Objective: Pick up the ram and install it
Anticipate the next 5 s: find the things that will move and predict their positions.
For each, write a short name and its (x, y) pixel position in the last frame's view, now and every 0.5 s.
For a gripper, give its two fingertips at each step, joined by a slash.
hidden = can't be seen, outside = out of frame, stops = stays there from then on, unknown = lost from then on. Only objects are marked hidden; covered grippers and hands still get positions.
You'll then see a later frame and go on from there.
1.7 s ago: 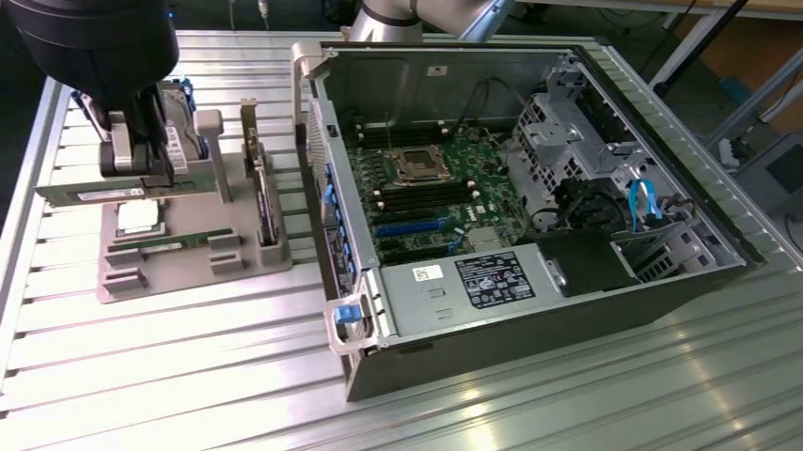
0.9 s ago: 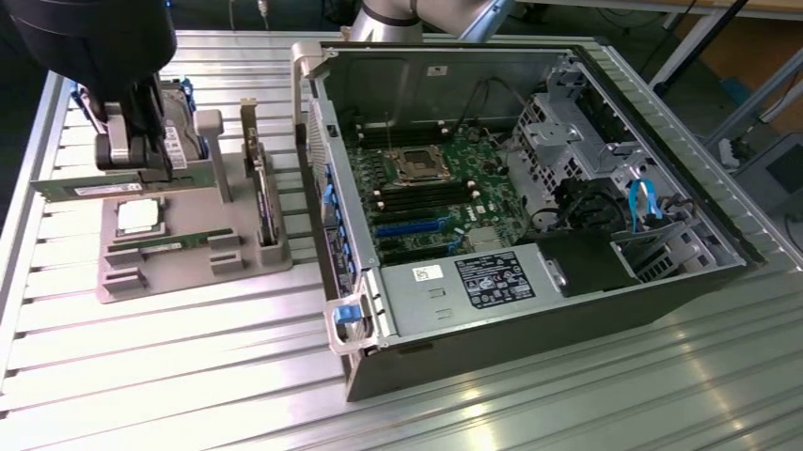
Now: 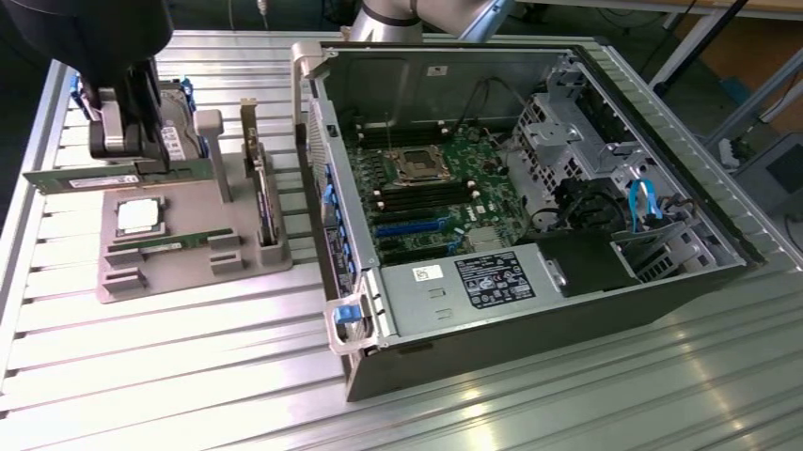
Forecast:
green RAM stick: (119, 175) (117, 172) (115, 169) (116, 169) (124, 168) (138, 167) (161, 166) (179, 165) (196, 163) (210, 162) (222, 161)
black robot gripper: (152, 173)/(151, 165) (150, 168)/(149, 161) (148, 165)/(147, 158) (150, 165)/(149, 158) (157, 165)/(156, 157) (171, 163)/(169, 156) (193, 162)/(191, 154) (210, 161)/(209, 153) (227, 160)/(226, 152) (241, 158)/(240, 151) (253, 157)/(252, 150)

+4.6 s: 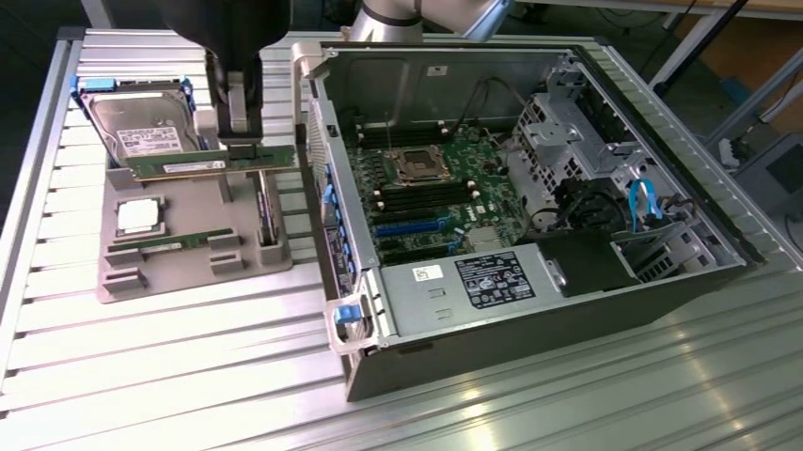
green RAM stick: (212, 162) (225, 161) (238, 160) (252, 159) (271, 157) (290, 156) (304, 155) (317, 154) (332, 153) (347, 151) (361, 150)
black robot gripper: (243, 158)/(242, 150) (256, 157)/(255, 149) (269, 156)/(268, 149) (284, 155)/(282, 148) (302, 154)/(301, 147) (321, 153)/(320, 146) (334, 151)/(333, 144) (349, 150)/(348, 143) (363, 150)/(362, 142) (377, 149)/(376, 141) (392, 147)/(391, 140)

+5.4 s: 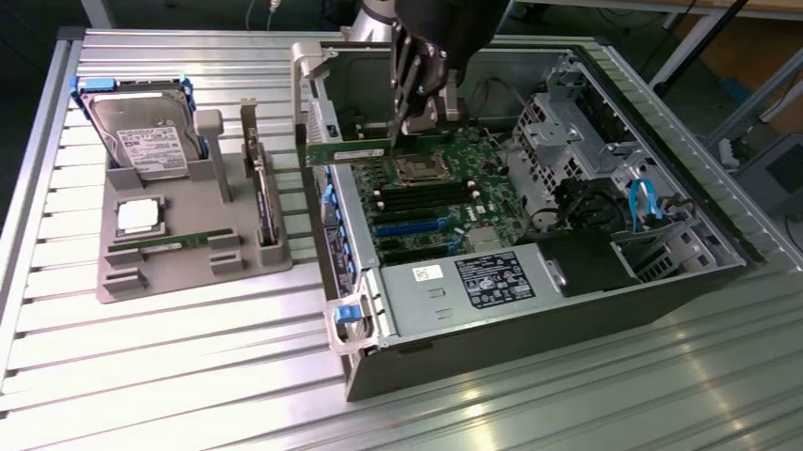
green RAM stick: (373, 149) (386, 148) (400, 147) (413, 146) (426, 145) (441, 144) (457, 143) (469, 142) (476, 140) (474, 136) (471, 132)
black robot gripper: (404, 147)/(403, 139) (417, 146)/(416, 138) (430, 145)/(429, 137) (443, 144)/(442, 136) (457, 143)/(455, 135) (471, 142)/(470, 134) (486, 140)/(484, 133) (498, 140)/(497, 132) (505, 137)/(503, 130) (502, 134)/(501, 126) (500, 130)/(499, 122)

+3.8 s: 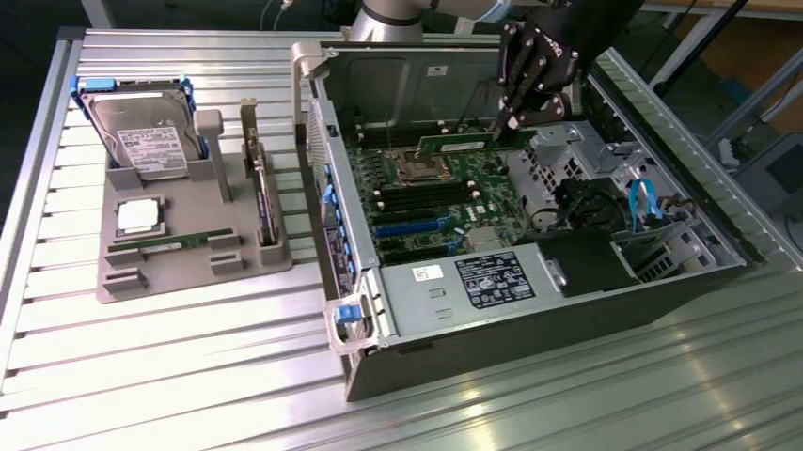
green RAM stick: (477, 142) (475, 138) (472, 134) (470, 130) (468, 126) (466, 122) (465, 117) (463, 119) (462, 123) (460, 127) (458, 131)
black robot gripper: (506, 139)/(504, 132) (503, 135)/(502, 128) (501, 131)/(500, 124) (499, 127)/(497, 120) (496, 123)/(495, 116) (494, 119)/(493, 111) (492, 115)/(491, 107) (490, 117)/(489, 109) (489, 120)/(487, 113) (487, 124)/(486, 116) (485, 128)/(484, 120)

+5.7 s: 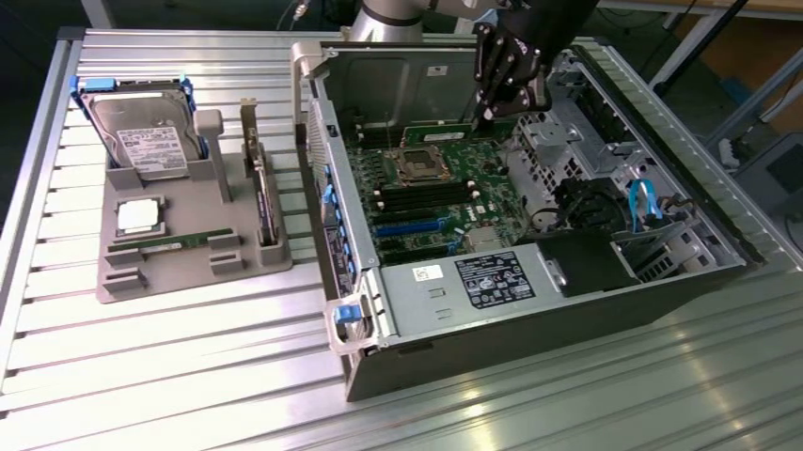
green RAM stick: (457, 134) (457, 134) (457, 135) (454, 142) (452, 147) (450, 152) (448, 156) (447, 159) (446, 162) (445, 165) (443, 168)
black robot gripper: (484, 130)/(483, 123) (484, 130)/(483, 123) (483, 133)/(482, 125) (479, 139)/(478, 132) (477, 144)/(476, 137) (476, 149)/(474, 142) (473, 153)/(471, 145) (472, 157)/(470, 149) (470, 160)/(469, 152) (469, 163)/(467, 155) (467, 166)/(466, 158)

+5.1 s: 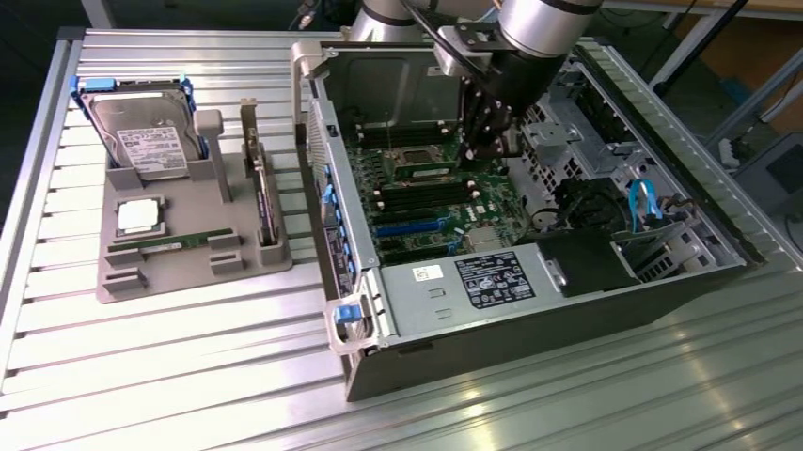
green RAM stick: (443, 169) (440, 175) (438, 180) stops
black robot gripper: (467, 167)/(465, 159) (464, 172)/(463, 165) (462, 178)/(460, 170) stops

